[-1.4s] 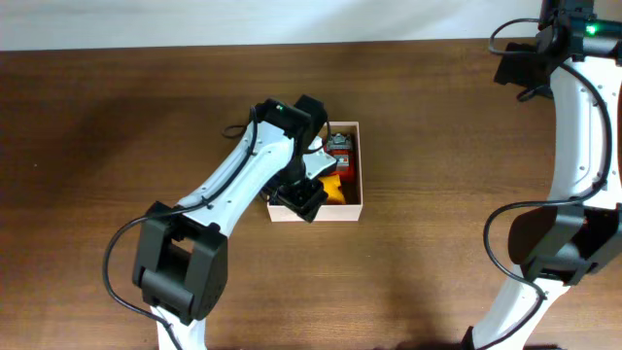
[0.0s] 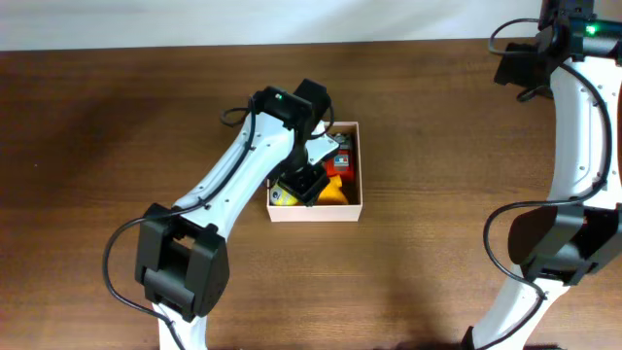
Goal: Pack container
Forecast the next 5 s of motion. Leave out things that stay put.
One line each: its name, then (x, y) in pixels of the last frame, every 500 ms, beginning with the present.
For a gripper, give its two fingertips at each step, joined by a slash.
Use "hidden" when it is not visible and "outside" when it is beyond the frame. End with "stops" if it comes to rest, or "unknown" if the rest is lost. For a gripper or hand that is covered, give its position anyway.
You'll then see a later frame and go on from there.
robot's left gripper: (287, 185)/(313, 204) (283, 196)/(308, 215) (286, 190)/(311, 208) (291, 167)/(316, 186) (281, 174)/(307, 194) (275, 184)/(302, 204) (278, 199)/(303, 217) (282, 196)/(306, 213) (280, 202)/(303, 219) (283, 195)/(306, 212) (287, 187)/(311, 204)

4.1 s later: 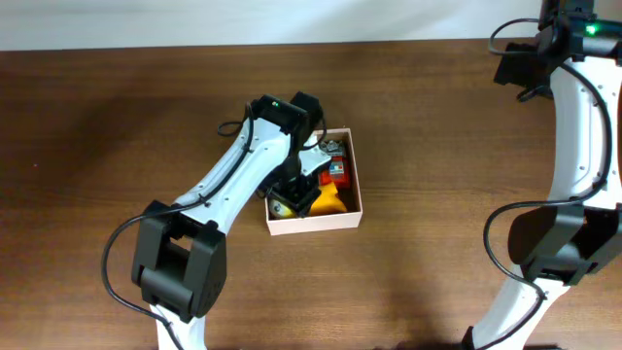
robot's left gripper: (282, 199)/(305, 216) (284, 194)/(307, 211) (287, 186)/(311, 204) (292, 177)/(315, 194) (295, 171)/(318, 188) (306, 140)/(335, 162) (261, 74)/(303, 95) (176, 67)/(225, 74) (171, 67)/(220, 73) (167, 80)/(217, 87) (99, 18)/(168, 21)

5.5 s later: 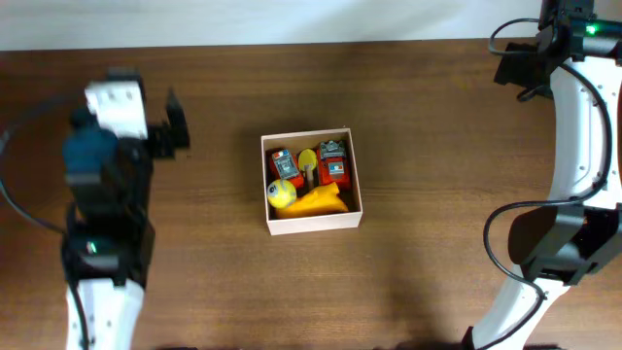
robot's left gripper: (107, 94)/(172, 93) (131, 181)/(191, 180) (139, 211)/(195, 208) (147, 226)/(201, 224) stops
robot's right gripper: (510, 76)/(563, 91) (510, 76)/(562, 91) (510, 76)/(562, 91) (510, 76)/(562, 91) (510, 76)/(562, 91) (510, 76)/(562, 91) (510, 76)/(562, 91) (467, 54)/(533, 58) (460, 156)/(517, 159) (439, 211)/(489, 208) (427, 223)/(475, 218)

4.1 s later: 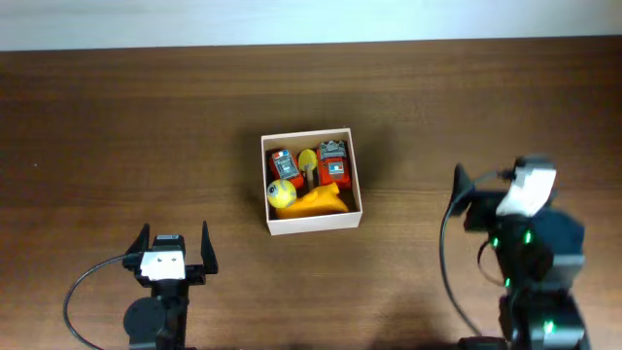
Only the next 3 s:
robot's right gripper: (456, 171)/(512, 171) (437, 215)/(486, 212) (428, 223)/(476, 216) (424, 224)/(473, 215) stops

